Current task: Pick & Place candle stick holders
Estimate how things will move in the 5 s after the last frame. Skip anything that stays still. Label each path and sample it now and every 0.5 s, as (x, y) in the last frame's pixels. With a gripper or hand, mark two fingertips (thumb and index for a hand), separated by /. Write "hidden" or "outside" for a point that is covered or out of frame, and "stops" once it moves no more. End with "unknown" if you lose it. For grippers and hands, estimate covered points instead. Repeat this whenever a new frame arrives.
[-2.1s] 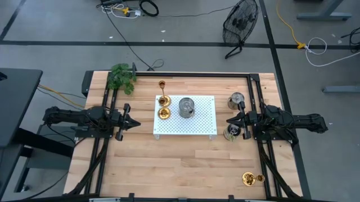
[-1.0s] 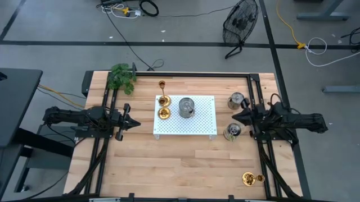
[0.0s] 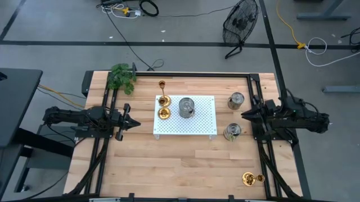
hand on the left: outside outside outside outside outside outside outside outside (296, 84)/(293, 89) (215, 21)/(214, 27) outside
robot's right gripper: (242, 117)/(241, 115) (243, 122)/(241, 117) (241, 120)/(239, 115) (239, 117)/(238, 112) (238, 116)/(237, 111) (235, 130)/(232, 121) (244, 150)/(237, 142) (248, 159)/(241, 152) (254, 164)/(245, 156) (252, 164)/(241, 153) (262, 173)/(248, 163)

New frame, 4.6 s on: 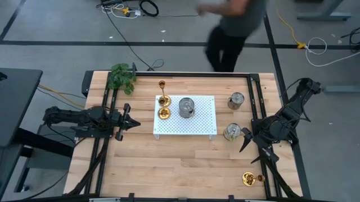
robot's right gripper: (253, 164)/(241, 153) (263, 175)/(249, 165) (264, 178)/(249, 170) (270, 182)/(254, 176) (267, 182)/(251, 177) (264, 183)/(249, 178) (263, 184)/(249, 180) (262, 184)/(251, 181) (260, 183)/(253, 181) stops

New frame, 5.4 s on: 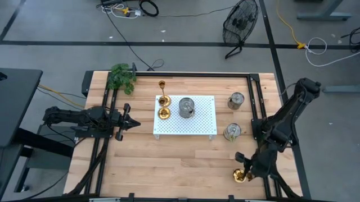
gold candlestick holder: (243, 176) (230, 168) (219, 157) (208, 147) (197, 137) (185, 126) (181, 124) (177, 123) stops
robot's right gripper: (249, 181)/(245, 179) (236, 172)/(231, 169) (222, 160)/(219, 156) (206, 147)/(204, 143) (191, 135)/(189, 130) (182, 124)/(181, 120) (177, 122)/(177, 118) (173, 120)/(173, 116) stops

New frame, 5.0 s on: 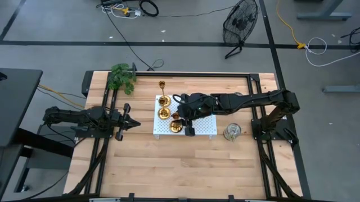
robot's right gripper: (173, 122)/(172, 117) (171, 121)/(170, 113) (171, 123)/(170, 111) (176, 123)/(175, 110) (185, 126)/(184, 114) (184, 126)/(184, 119) (186, 126)/(186, 126) (186, 128)/(186, 127) (185, 128)/(185, 128) (191, 124)/(191, 124) (190, 102)/(190, 102)

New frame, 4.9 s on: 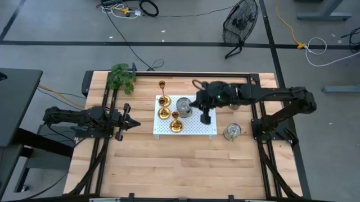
clear glass candle holder: (184, 108) (184, 108) (184, 108) (185, 108) (186, 108) (190, 108) (193, 108) (197, 108) stops
robot's right gripper: (190, 106)/(190, 106) (187, 101)/(187, 101) (188, 104)/(188, 104) (188, 105)/(188, 105) (191, 106)/(191, 106) (194, 105)/(194, 105) (198, 104)/(198, 104) (203, 105)/(203, 105) (202, 105)/(202, 105) (196, 121)/(196, 121) (195, 134)/(195, 134)

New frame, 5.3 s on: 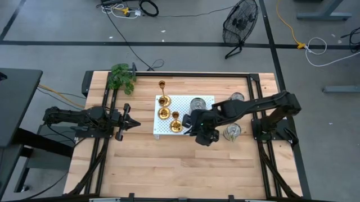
robot's right gripper: (191, 135)/(191, 135) (188, 134)/(188, 134) (186, 132)/(186, 132) (184, 132)/(184, 132) (184, 127)/(184, 127) (182, 129)/(182, 129) (179, 128)/(179, 128) (183, 129)/(183, 129) (199, 127)/(199, 127) (213, 115)/(213, 115) (217, 112)/(217, 111)

